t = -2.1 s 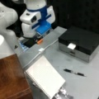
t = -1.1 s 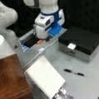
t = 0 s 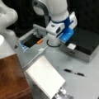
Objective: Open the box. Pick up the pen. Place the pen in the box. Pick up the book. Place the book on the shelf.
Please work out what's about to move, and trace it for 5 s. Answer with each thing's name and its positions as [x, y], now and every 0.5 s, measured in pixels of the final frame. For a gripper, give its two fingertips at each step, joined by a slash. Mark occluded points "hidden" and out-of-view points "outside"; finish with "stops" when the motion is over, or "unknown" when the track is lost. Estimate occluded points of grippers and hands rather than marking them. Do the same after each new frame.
gripper: [61, 44]/[70, 36] [67, 44]/[75, 34] [69, 49]/[76, 37] [69, 53]/[75, 41] [70, 54]/[75, 42] [69, 53]/[74, 42] [70, 52]/[75, 40] [70, 51]/[74, 39] [70, 51]/[74, 39] [70, 51]/[75, 39] [71, 49]/[74, 43]

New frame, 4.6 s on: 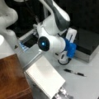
black box lid with white tab: [81, 38] [81, 38] [81, 38] [81, 37] [81, 34] [82, 31] [83, 28] [84, 25] [85, 23] [86, 21] [87, 20]
gripper: [70, 50]/[75, 40] [72, 48]/[73, 44] [72, 46]/[73, 45] [73, 45]/[73, 44] [73, 39]/[73, 38] [74, 35]/[74, 35] [76, 29]/[76, 28] [79, 23]/[80, 22] [81, 19]/[82, 18] [84, 13]/[84, 12] [84, 10]/[84, 9]

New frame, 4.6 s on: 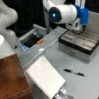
black box lid with white tab: [86, 20] [87, 20] [88, 19] [89, 19] [90, 18] stops
gripper: [84, 12]/[84, 11] [84, 10]/[84, 9] [82, 15]/[83, 7] [84, 17]/[86, 4] [86, 16]/[89, 4] [85, 15]/[87, 3] [81, 19]/[84, 6] [76, 24]/[81, 11] [69, 29]/[74, 17] [64, 33]/[70, 23] [61, 36]/[67, 28]

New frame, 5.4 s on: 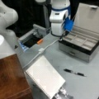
gripper: [61, 39]/[65, 31] [63, 43]/[64, 34] [70, 48]/[66, 39] [73, 56]/[68, 46] [75, 62]/[70, 52] [77, 71]/[72, 60] [78, 72]/[73, 62] [76, 75]/[72, 65] [75, 77]/[71, 66] [75, 79]/[71, 68] [75, 79]/[71, 68]

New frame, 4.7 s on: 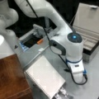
black pen: [75, 73] [75, 73] [75, 73] [74, 72] [73, 70] [72, 68] [70, 64] [68, 57] [68, 50] [70, 42] [72, 38]
gripper: [75, 79]/[71, 68] [75, 79]/[71, 68] [75, 79]/[71, 68] [74, 76]/[73, 71] [74, 75]/[73, 73] [72, 71]/[72, 69] [70, 65]/[70, 63] [68, 58]/[68, 57] [67, 51]/[68, 50] [69, 43]/[70, 42] [71, 38]/[72, 37]

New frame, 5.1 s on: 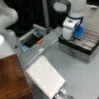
black pen: [72, 37] [74, 36] [76, 35] [78, 37] [78, 37] [80, 38] stops
gripper: [72, 38]/[72, 37] [74, 36]/[75, 35] [76, 36]/[77, 35] [78, 38]/[79, 37] [78, 38]/[79, 37] [77, 39]/[81, 34] [74, 39]/[80, 32] [71, 39]/[78, 33] [67, 40]/[73, 33] [61, 43]/[68, 36] [59, 46]/[64, 39]

